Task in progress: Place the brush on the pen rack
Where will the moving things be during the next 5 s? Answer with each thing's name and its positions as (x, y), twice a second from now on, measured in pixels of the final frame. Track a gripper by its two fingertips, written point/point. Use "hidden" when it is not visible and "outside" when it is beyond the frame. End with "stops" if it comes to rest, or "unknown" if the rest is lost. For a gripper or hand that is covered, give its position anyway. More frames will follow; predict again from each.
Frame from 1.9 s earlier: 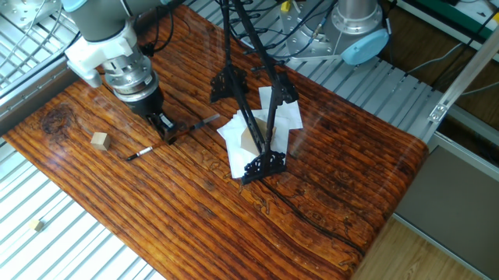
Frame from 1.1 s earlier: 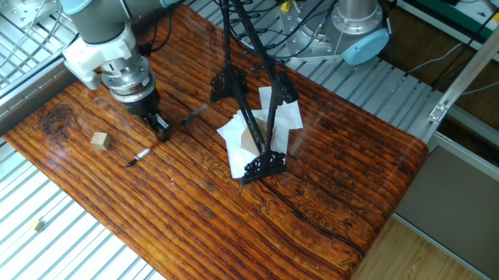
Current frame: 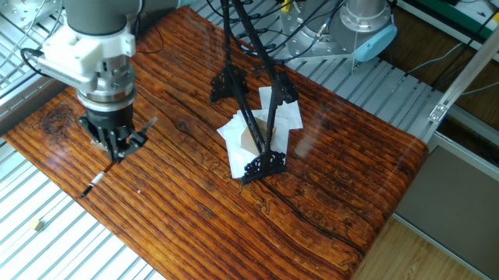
brown calligraphy brush: (119, 156) (133, 154) (146, 151) (159, 135) (166, 129) (171, 134) (180, 133) (190, 131) (203, 129) (211, 126) (205, 119)
gripper: (118, 158)/(118, 158) (131, 158)/(131, 158) (143, 153)/(142, 153) (156, 137)/(155, 137) (165, 128)/(165, 128) (168, 133)/(168, 133) (176, 136)/(176, 136) (190, 134)/(189, 134) (202, 130)/(201, 131) (214, 126)/(213, 127) (211, 120)/(210, 120)

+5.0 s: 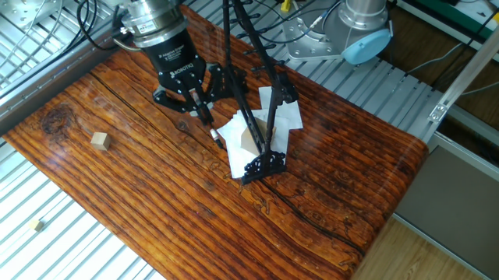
brown calligraphy brush: (205, 119) (201, 114) (192, 109) (197, 104) (210, 101) (223, 101) (224, 101) (223, 103) (222, 105) stops
gripper: (209, 118)/(208, 118) (207, 112)/(207, 112) (193, 109)/(192, 109) (200, 103)/(199, 103) (214, 101)/(214, 101) (227, 100)/(227, 101) (228, 100)/(228, 100) (227, 101)/(226, 102) (225, 104)/(224, 104) stops

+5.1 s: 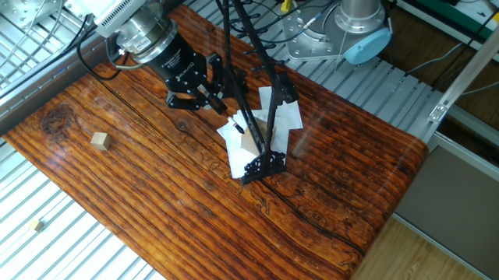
brown calligraphy brush: (219, 108) (214, 111) (214, 115) (214, 117) (215, 117) (217, 118) (220, 110) (219, 103) (219, 98) (224, 93) (227, 88)
gripper: (223, 106)/(222, 106) (218, 109)/(217, 109) (215, 114)/(215, 115) (218, 115)/(218, 115) (219, 114)/(219, 114) (219, 114)/(219, 115) (222, 107)/(221, 108) (223, 101)/(223, 102) (223, 97)/(223, 98) (230, 90)/(230, 91) (233, 86)/(233, 86)

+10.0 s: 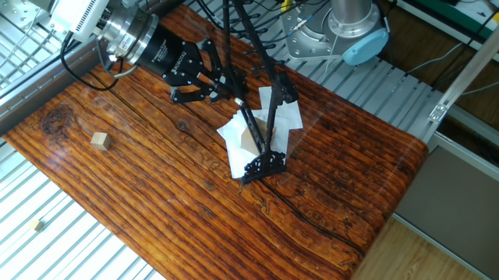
brown calligraphy brush: (223, 91) (224, 90) (224, 88) (225, 87) (225, 87) (223, 90) (223, 92) (222, 94) (219, 99) (216, 103) (219, 103)
gripper: (230, 90)/(229, 90) (230, 89)/(230, 89) (231, 86)/(231, 87) (231, 85)/(231, 85) (231, 86)/(230, 86) (228, 91)/(228, 91) (228, 93)/(228, 93) (230, 92)/(230, 92) (225, 99)/(225, 100) (222, 102)/(222, 102) (229, 99)/(229, 100)

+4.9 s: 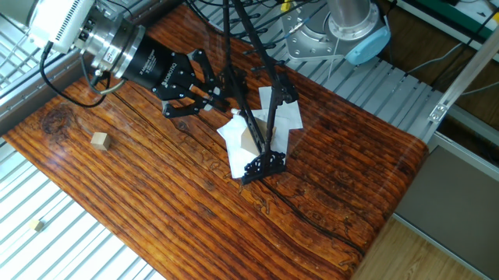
brown calligraphy brush: (218, 103) (221, 102) (225, 100) (228, 97) (232, 94) (235, 91) (233, 92) (227, 96) stops
gripper: (225, 101)/(225, 102) (229, 99)/(229, 100) (227, 99)/(227, 99) (232, 93)/(232, 93) (236, 86)/(236, 87) (237, 82)/(237, 83) (236, 84)/(236, 85) (230, 91)/(229, 92) (231, 87)/(231, 87) stops

